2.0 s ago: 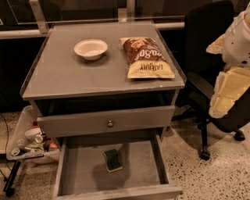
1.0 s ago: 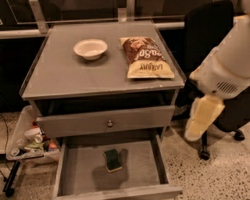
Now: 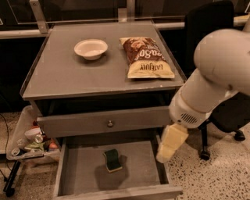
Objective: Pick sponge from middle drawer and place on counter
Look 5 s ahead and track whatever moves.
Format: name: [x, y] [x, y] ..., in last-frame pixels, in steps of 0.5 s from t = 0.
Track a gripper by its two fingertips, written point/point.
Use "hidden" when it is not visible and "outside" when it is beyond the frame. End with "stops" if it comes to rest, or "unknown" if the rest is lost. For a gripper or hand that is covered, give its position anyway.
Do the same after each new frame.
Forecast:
robot gripper with yellow fingers: [161, 160]/[171, 109] [145, 164]/[161, 122] [136, 170]/[155, 133] [129, 179]/[150, 145] [125, 187]/[147, 155] [121, 189]/[144, 160] [114, 188]/[139, 161] [107, 180]/[133, 157] [105, 177]/[131, 155] [103, 175]/[129, 156] [102, 169]/[129, 155]

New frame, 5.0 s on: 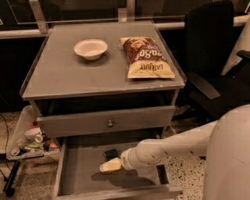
robot gripper with yellow fingers: [102, 169]/[129, 155] [100, 167]/[128, 155] [98, 165]/[127, 155] [97, 164]/[126, 155] [97, 163]/[125, 155] [99, 163]/[127, 156] [100, 162]/[128, 156] [100, 163]/[127, 156] [100, 163]/[127, 157] [103, 162]/[124, 157] [106, 161]/[121, 158]

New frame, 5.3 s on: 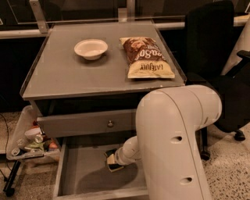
green and yellow sponge: [114, 160] [119, 159] [117, 159] [119, 159] [119, 159] [118, 159] [115, 157] [112, 150] [109, 144] [104, 135] [99, 126]
robot gripper with yellow fingers: [108, 161]/[119, 158] [112, 160]/[123, 158] [111, 160]/[122, 157] [114, 161]/[124, 157] [114, 161]/[124, 157] [113, 162]/[124, 157] [110, 161]/[121, 155] [107, 155]/[117, 148] [104, 149]/[114, 141] [99, 141]/[109, 132] [94, 132]/[104, 123]

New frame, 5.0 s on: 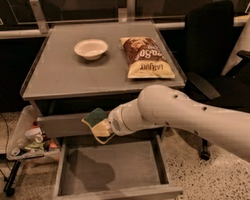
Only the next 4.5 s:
green and yellow sponge: [99, 126] [94, 103] [90, 86] [85, 71] [84, 64] [81, 67] [75, 72] [63, 75] [58, 77] [58, 77]
robot gripper with yellow fingers: [94, 132]/[104, 123] [89, 109]/[99, 100] [85, 92]/[94, 83] [80, 78]/[89, 68] [79, 71]/[88, 62] [76, 73]/[85, 64] [70, 77]/[78, 68] [58, 80]/[65, 71] [54, 81]/[61, 71] [54, 81]/[61, 71]

